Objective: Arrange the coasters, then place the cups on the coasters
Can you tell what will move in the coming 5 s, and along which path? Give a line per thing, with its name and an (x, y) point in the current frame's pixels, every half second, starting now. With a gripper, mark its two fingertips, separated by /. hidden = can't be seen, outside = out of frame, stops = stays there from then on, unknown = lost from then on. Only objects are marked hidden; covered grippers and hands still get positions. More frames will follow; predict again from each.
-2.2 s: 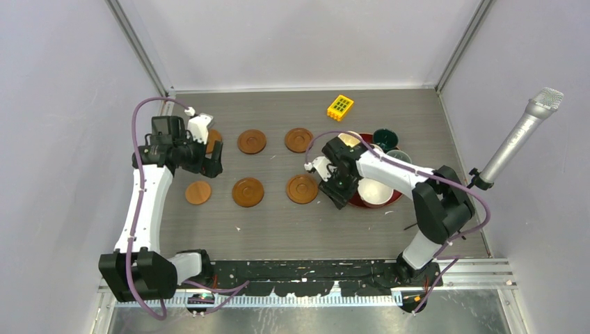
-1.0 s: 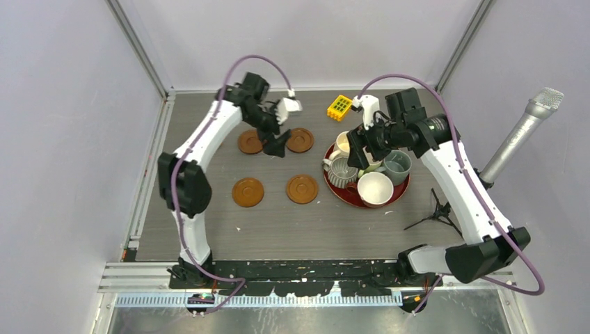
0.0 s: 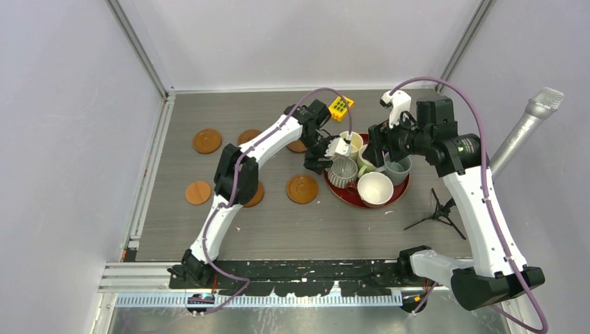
grey ribbed cup: (342, 172) (343, 172) (344, 173) (343, 174) (332, 162) (309, 139) (247, 119) (203, 124) (203, 131) stops
robot's left gripper: (328, 160)/(322, 175) (329, 167)/(326, 175) (331, 169)/(329, 178) (329, 173)/(328, 177) (322, 169)/(323, 173) (294, 141)/(296, 146) (231, 132)/(235, 134) (191, 139)/(195, 140) (191, 138)/(195, 140) (194, 144)/(197, 146) (194, 144)/(198, 146)
robot's right gripper: (364, 155)/(383, 143) (363, 157)/(382, 146) (363, 157)/(382, 146) (363, 157)/(382, 146) (362, 151)/(383, 140) (357, 147)/(378, 138) (344, 150)/(362, 143) (339, 143)/(355, 134) stops

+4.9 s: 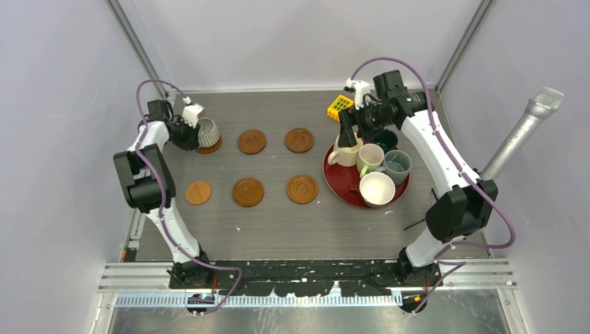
robot's left gripper: (194, 144)/(198, 146) (194, 144)/(197, 147) (193, 145)/(196, 147) (190, 145)/(199, 151) (187, 141)/(199, 148) (193, 113)/(209, 123) (289, 148)/(297, 165) (339, 172)/(342, 189) (346, 185)/(347, 198) (352, 188)/(353, 197) (353, 193)/(354, 197)
robot's right gripper: (339, 145)/(356, 136) (338, 144)/(355, 135) (338, 144)/(355, 135) (338, 144)/(355, 135) (338, 144)/(355, 135) (343, 145)/(361, 137) (361, 134)/(382, 132) (375, 126)/(396, 131) stops

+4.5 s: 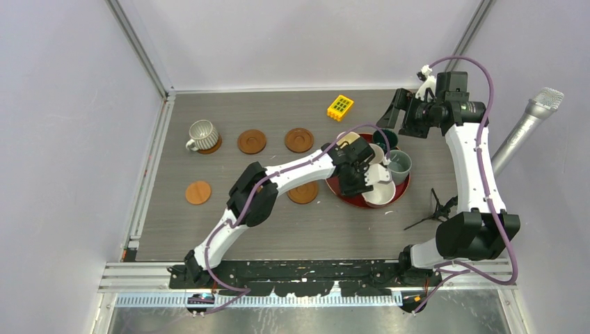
red cup with white interior: (377, 190) (375, 190) (372, 188) (368, 184) (362, 184) (360, 184) (359, 184) (362, 183) (353, 174) (324, 141) (278, 117)
robot's left gripper: (352, 189)/(353, 197) (353, 193)/(354, 197) (348, 193)/(348, 197) (342, 184)/(343, 188) (337, 184)/(338, 188) (336, 177)/(338, 186) (337, 179)/(338, 189) (340, 187)/(340, 191) (335, 181)/(336, 185) (313, 155)/(315, 159) (257, 131)/(259, 134)
robot's right gripper: (379, 125)/(399, 131) (379, 125)/(399, 132) (378, 124)/(398, 131) (378, 123)/(397, 131) (377, 124)/(396, 131) (376, 124)/(395, 131) (376, 124)/(395, 132) (376, 124)/(395, 131) (377, 122)/(396, 129) (377, 117)/(396, 125) (373, 113)/(391, 121)

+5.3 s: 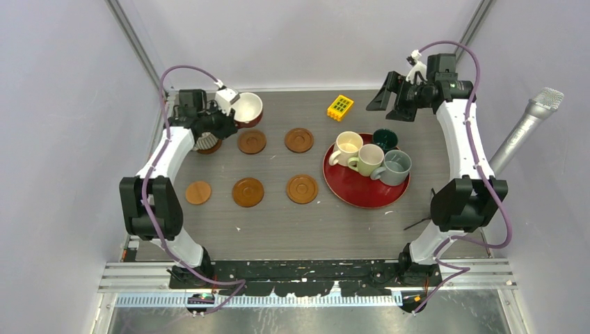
red cup with white interior: (245, 110) (240, 119) (243, 124) (247, 126) (249, 131) stops
robot's left gripper: (234, 127)/(237, 130) (227, 134)/(230, 137) (230, 139)/(233, 141) (234, 140)/(236, 142) (236, 145)/(238, 148) (235, 145)/(240, 151) (235, 149)/(240, 155) (227, 143)/(235, 152) (248, 119)/(257, 132) (306, 137)/(316, 151) (328, 155)/(337, 166)
robot's right gripper: (367, 109)/(385, 116) (363, 108)/(381, 114) (360, 109)/(379, 115) (360, 110)/(379, 116) (360, 110)/(379, 116) (360, 110)/(379, 116) (360, 110)/(379, 115) (360, 115)/(380, 118) (363, 125)/(383, 126) (376, 135)/(397, 136) (380, 135)/(401, 136)

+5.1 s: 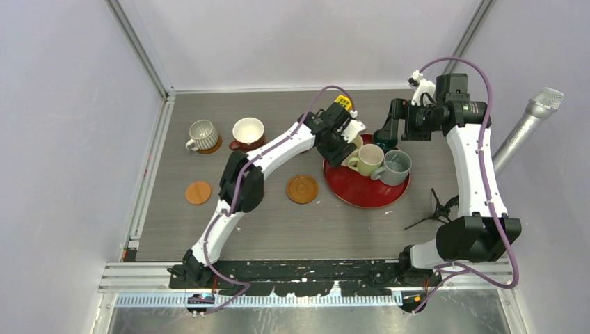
cream mug: (347, 149) (347, 149) (347, 150) (346, 149) (345, 136) (320, 116) (298, 122) (298, 124) (299, 127) (299, 131) (299, 133)
robot's left gripper: (329, 156)/(338, 166) (331, 156)/(338, 164) (335, 156)/(337, 159) (333, 153)/(336, 157) (335, 142)/(338, 145) (309, 124)/(312, 127) (286, 128)/(289, 130) (287, 131)/(290, 134) (287, 134)/(291, 136) (287, 136)/(290, 138) (287, 139)/(290, 141)

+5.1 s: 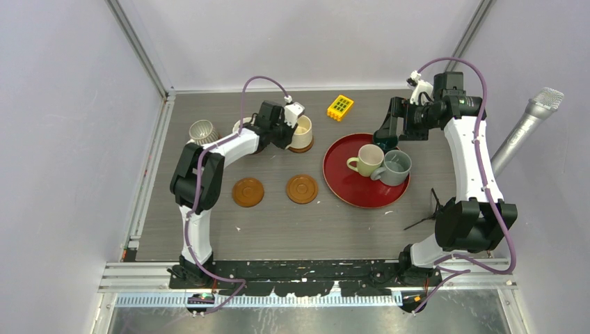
robot's left gripper: (287, 139)/(290, 141) (287, 139)/(290, 142) (287, 141)/(292, 144) (285, 142)/(292, 147) (285, 143)/(291, 148) (279, 138)/(290, 147) (309, 128)/(317, 144) (335, 149)/(340, 165) (349, 152)/(353, 167) (352, 157)/(355, 168) (353, 161)/(354, 166)
robot's right gripper: (378, 135)/(399, 138) (378, 135)/(399, 138) (378, 135)/(399, 138) (378, 135)/(399, 138) (377, 135)/(398, 138) (377, 135)/(397, 138) (379, 133)/(399, 136) (390, 130)/(413, 133) (393, 125)/(417, 129) stops

